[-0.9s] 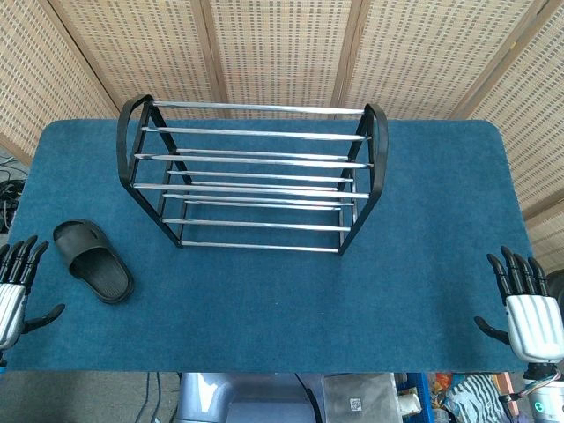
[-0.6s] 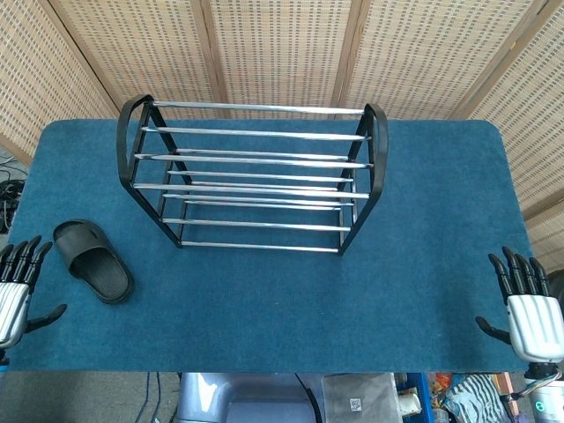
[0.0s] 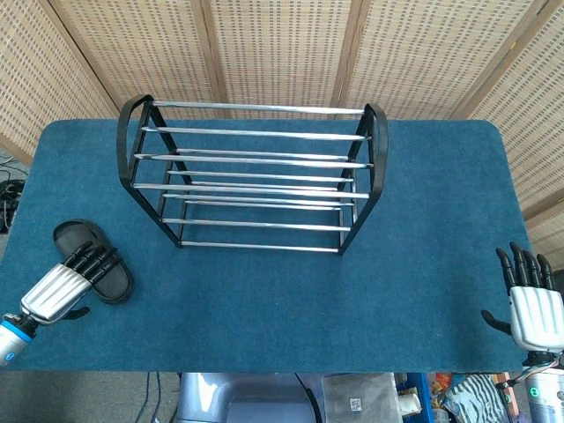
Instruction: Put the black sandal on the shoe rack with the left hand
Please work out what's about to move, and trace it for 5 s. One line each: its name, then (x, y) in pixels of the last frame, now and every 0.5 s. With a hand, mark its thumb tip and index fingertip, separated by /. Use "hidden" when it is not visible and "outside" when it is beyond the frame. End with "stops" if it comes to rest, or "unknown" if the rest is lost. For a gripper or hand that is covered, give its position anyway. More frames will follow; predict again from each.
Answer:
black sandal: (93, 261) (93, 261) (93, 261) (93, 261) (93, 266) (99, 285) (131, 334) (182, 313) (208, 270) (214, 211) (216, 188)
left robot hand: (88, 309)/(121, 258) (84, 305)/(126, 263) (94, 303)/(137, 265) (96, 300)/(134, 265) (101, 303)/(128, 275) (111, 325)/(130, 314) (134, 386)/(148, 396) (172, 367)/(185, 376) (202, 323)/(214, 332) (219, 260)/(231, 267) (224, 236)/(237, 239)
right robot hand: (483, 311)/(498, 249) (484, 311)/(499, 249) (486, 310)/(503, 249) (489, 309)/(506, 249) (490, 311)/(507, 249) (489, 313)/(506, 251) (491, 315)/(510, 252) (495, 313)/(516, 250) (502, 311)/(526, 250) (509, 308)/(537, 249) (513, 308)/(541, 249)

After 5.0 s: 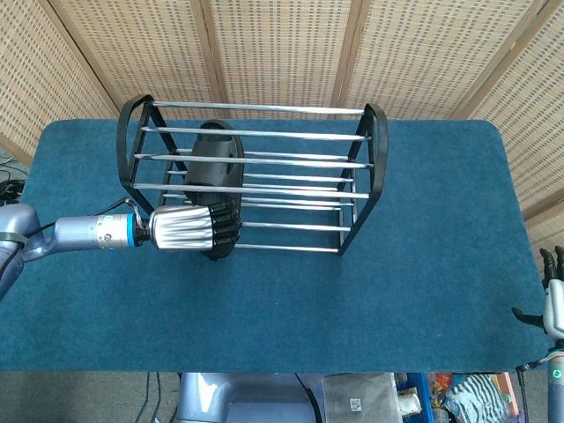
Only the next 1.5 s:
left robot hand: (224, 236)/(237, 239) (216, 240)/(241, 230) (205, 253)/(230, 249) (138, 275)/(165, 257)
right robot hand: (513, 308)/(541, 249) (515, 308)/(544, 249) (510, 310)/(538, 249) (502, 313)/(527, 251)

